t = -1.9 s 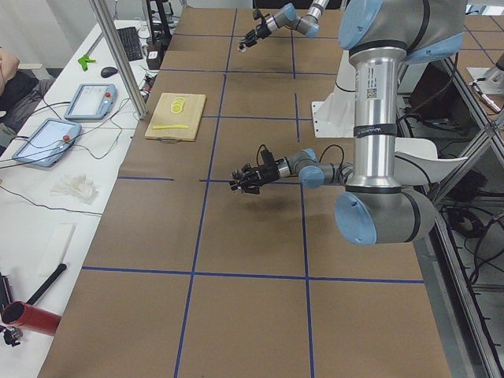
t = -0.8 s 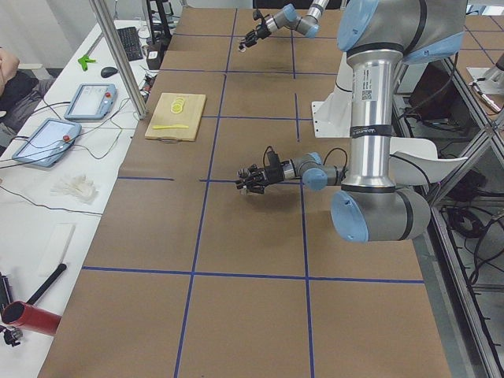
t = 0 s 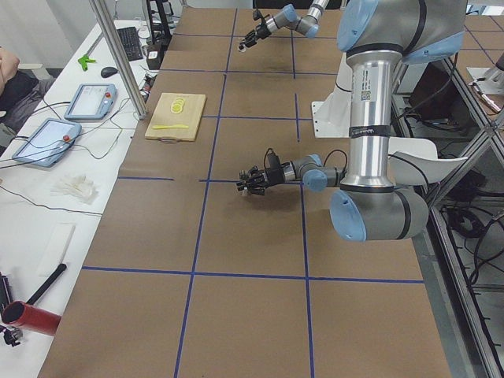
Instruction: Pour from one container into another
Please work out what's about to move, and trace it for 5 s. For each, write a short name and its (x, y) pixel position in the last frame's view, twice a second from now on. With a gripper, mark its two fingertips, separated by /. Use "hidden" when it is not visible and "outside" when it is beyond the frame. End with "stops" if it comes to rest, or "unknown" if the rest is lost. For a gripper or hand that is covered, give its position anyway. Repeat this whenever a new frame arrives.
small clear glass: (242, 46) (242, 46) (242, 46) (242, 46) (242, 46) (242, 46) (242, 46) (243, 48) (248, 53) (252, 58) (256, 62)
robot's left gripper: (238, 189)/(237, 185) (238, 189)/(237, 184) (239, 189)/(237, 184) (239, 190)/(237, 183) (241, 191)/(238, 178) (244, 189)/(240, 172) (250, 191)/(246, 175) (262, 185)/(259, 170) (271, 177)/(270, 162) (276, 166)/(277, 151) (272, 161)/(275, 147)
robot's right gripper: (239, 50)/(239, 46) (239, 50)/(239, 46) (239, 50)/(239, 46) (239, 50)/(239, 46) (239, 50)/(239, 46) (239, 50)/(239, 46) (239, 50)/(239, 46) (239, 50)/(239, 46) (243, 55)/(243, 51) (250, 63)/(250, 59) (253, 67)/(253, 62)

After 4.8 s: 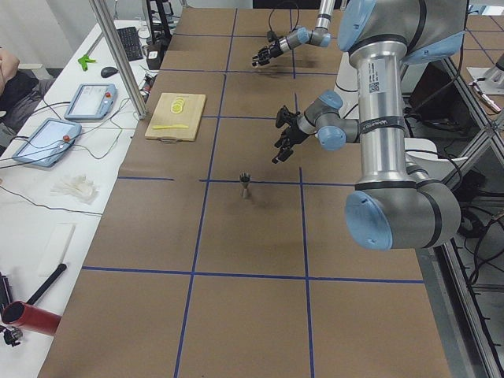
robot's left gripper: (273, 162)/(276, 147) (270, 159)/(274, 145) (269, 156)/(272, 142) (267, 153)/(271, 138) (267, 151)/(271, 136) (263, 149)/(270, 135) (260, 153)/(270, 140) (259, 155)/(270, 142) (244, 157)/(258, 145) (212, 151)/(228, 141) (192, 166)/(210, 153)
robot's right gripper: (252, 66)/(252, 62) (254, 68)/(253, 62) (256, 69)/(255, 61) (256, 70)/(255, 61) (257, 67)/(257, 59) (263, 67)/(261, 58) (270, 66)/(267, 58) (279, 61)/(276, 54) (284, 51)/(280, 45) (276, 38)/(274, 33) (260, 23)/(257, 17)

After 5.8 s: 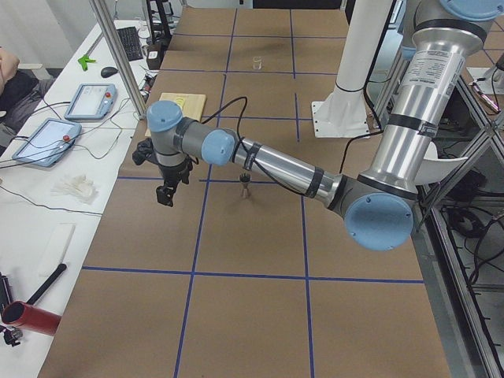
robot's left gripper: (171, 207)/(186, 186) (184, 248)/(195, 222) (197, 264)/(206, 237) (198, 265)/(207, 238) (198, 264)/(206, 237) (198, 264)/(206, 237) (198, 263)/(206, 236) (198, 262)/(207, 235) (208, 270)/(215, 243) (212, 273)/(218, 245) (212, 273)/(218, 245)

